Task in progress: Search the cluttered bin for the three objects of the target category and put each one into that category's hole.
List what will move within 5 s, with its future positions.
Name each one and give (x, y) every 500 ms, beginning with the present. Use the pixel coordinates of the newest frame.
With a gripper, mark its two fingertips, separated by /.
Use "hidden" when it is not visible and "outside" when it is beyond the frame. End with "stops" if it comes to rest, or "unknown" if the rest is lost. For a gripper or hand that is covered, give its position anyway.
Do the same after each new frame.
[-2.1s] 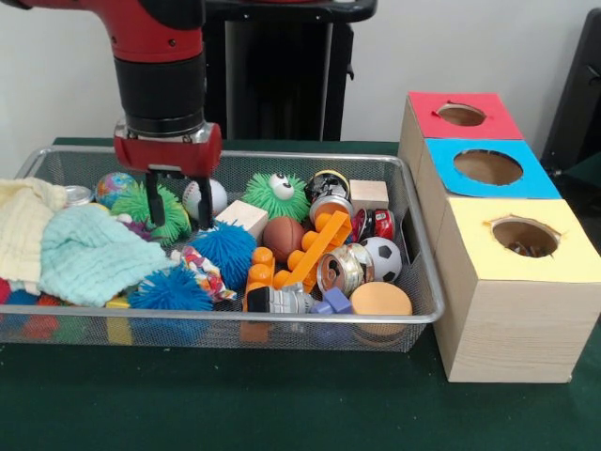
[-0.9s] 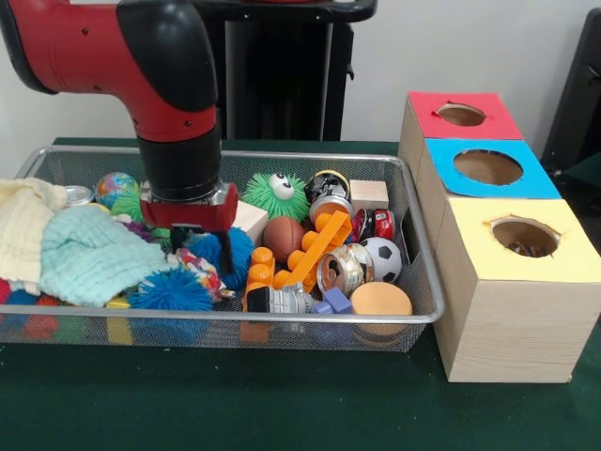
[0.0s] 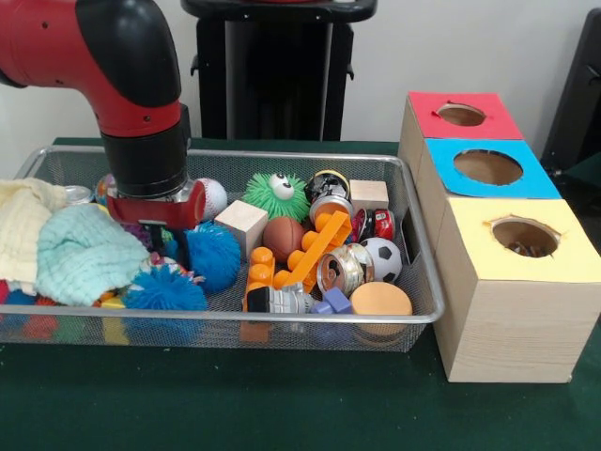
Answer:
crumpled multicolored paper: (171, 281) (175, 282) (182, 272) (162, 280) (158, 283) (186, 294) (221, 310) stops
blue spiky ball: (206, 256) (207, 256) (210, 253) (196, 248) (196, 247) (205, 253) (213, 260) stops
gripper: (182, 274)/(154, 271) (170, 274)/(170, 274) (180, 268)/(180, 268) (189, 222)/(189, 222) (181, 214)/(181, 214) (193, 227)/(193, 227) (219, 235)/(183, 234) (222, 229)/(185, 227) (217, 234)/(179, 232) (204, 267)/(165, 264) (218, 293)/(179, 291)

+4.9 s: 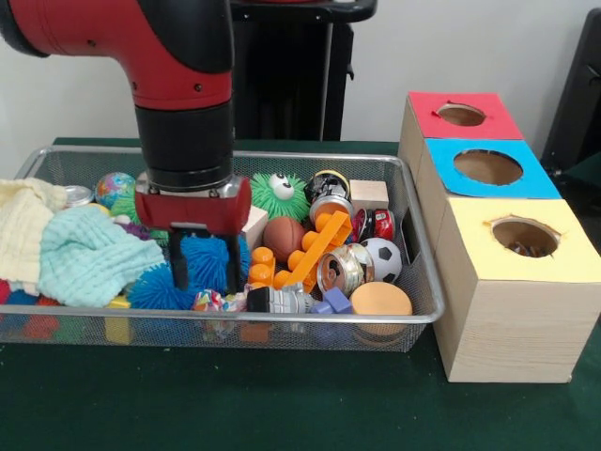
gripper: (219, 294)/(180, 291) (263, 300)/(224, 299) (252, 305)/(213, 304) (228, 312)/(189, 310) (228, 315)/(189, 313) (226, 316)/(190, 313) (223, 315)/(192, 313) (203, 312)/(203, 312) (203, 282)/(203, 282) (218, 260)/(210, 260) (235, 264)/(198, 261)

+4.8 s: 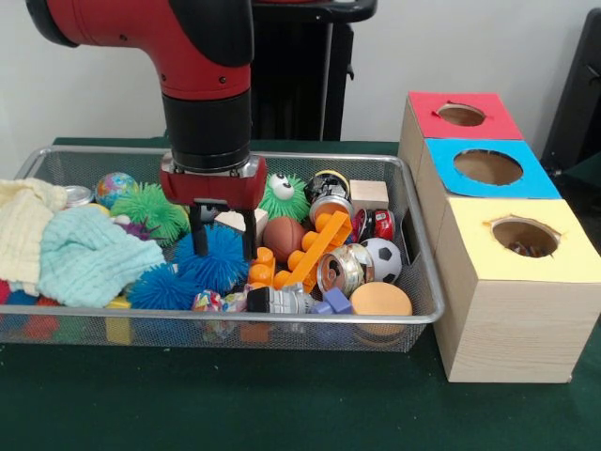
crumpled multicolored paper: (220, 311) (220, 311) (220, 311) (218, 311) (213, 312) (205, 313) (201, 314) (202, 315) (205, 297) (211, 253) (207, 210)
blue spiky ball with eyes: (166, 303) (166, 303) (166, 303) (165, 303) (162, 303) (158, 304) (158, 306) (162, 306) (173, 303) (199, 294) (199, 273)
crushed black can: (330, 197) (330, 197) (330, 197) (327, 199) (322, 201) stops
gripper: (236, 261)/(200, 258) (231, 275)/(195, 273) (236, 289)/(201, 286) (236, 295)/(201, 292) (227, 299)/(192, 296) (214, 312)/(178, 308) (210, 322)/(174, 319) (194, 321)/(193, 321) (195, 319)/(194, 319) (200, 255)/(199, 255) (196, 212)/(195, 212)

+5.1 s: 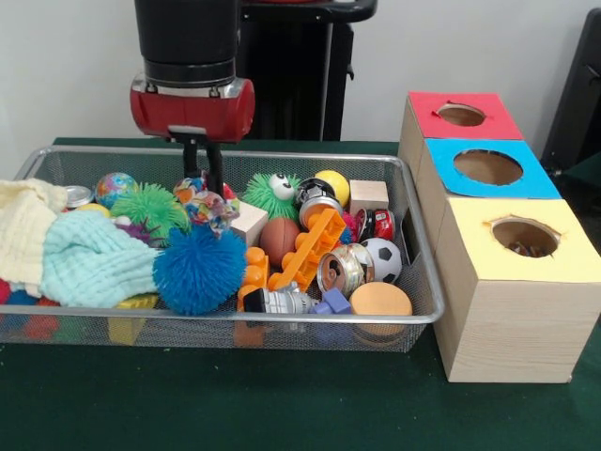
crumpled multicolored paper: (207, 202) (222, 195) (251, 165) (257, 126) (239, 125) (237, 143) (237, 130) (233, 135) (234, 147) (237, 150) (240, 130)
blue spiky ball with eyes: (199, 269) (209, 255) (234, 226) (239, 182) (219, 192) (226, 203) (221, 193) (222, 189) (220, 201) (221, 201) (222, 189)
gripper: (196, 207)/(195, 207) (215, 195)/(213, 195) (241, 166)/(240, 166) (247, 126)/(246, 126) (229, 126)/(228, 126) (227, 144)/(226, 144) (230, 116)/(229, 116) (224, 132)/(223, 132) (226, 151)/(225, 150) (228, 150)/(227, 150) (230, 131)/(229, 131)

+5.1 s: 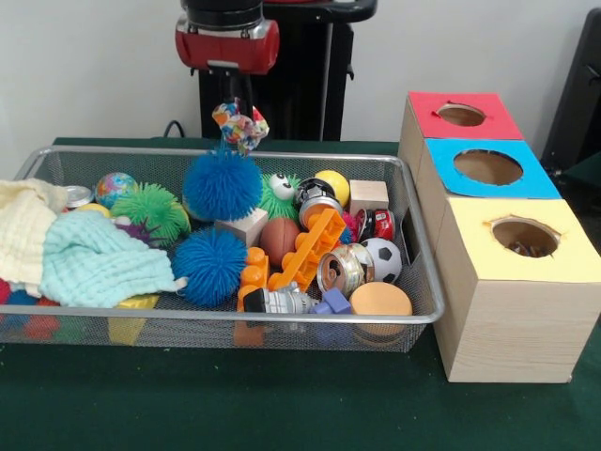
crumpled multicolored paper: (240, 126) (245, 112) (248, 113) (251, 107) (252, 113) (254, 132) (256, 159) (293, 220) (322, 260) stops
blue spiky ball with eyes: (223, 186) (230, 167) (226, 178) (230, 170) (231, 173) (235, 191) (242, 223) (256, 243) (266, 248) stops
gripper: (232, 125)/(231, 125) (235, 115)/(234, 114) (239, 111)/(238, 111) (239, 109)/(238, 109) (240, 124)/(239, 123) (244, 131)/(243, 131) (245, 138)/(236, 137) (259, 140)/(223, 137) (271, 137)/(234, 134) (302, 124)/(263, 122) (318, 158)/(282, 157)

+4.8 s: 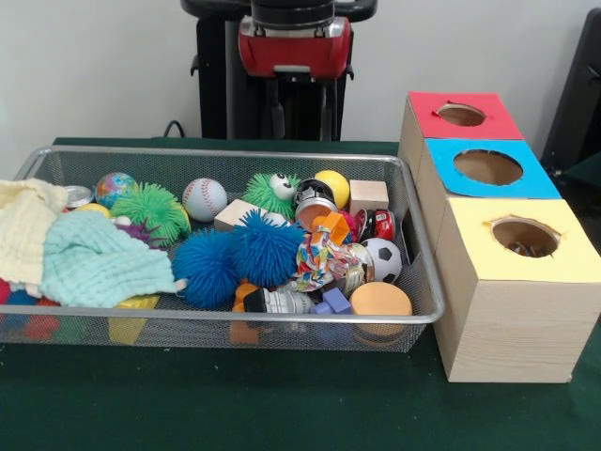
gripper: (314, 141)/(277, 140) (330, 191)/(294, 191) (336, 220)/(301, 219) (324, 221)/(288, 220) (319, 230)/(281, 229) (314, 238)/(275, 236) (318, 242)/(278, 239) (325, 244)/(287, 241) (296, 255)/(296, 255) (289, 261)/(289, 261) (309, 260)/(270, 256)

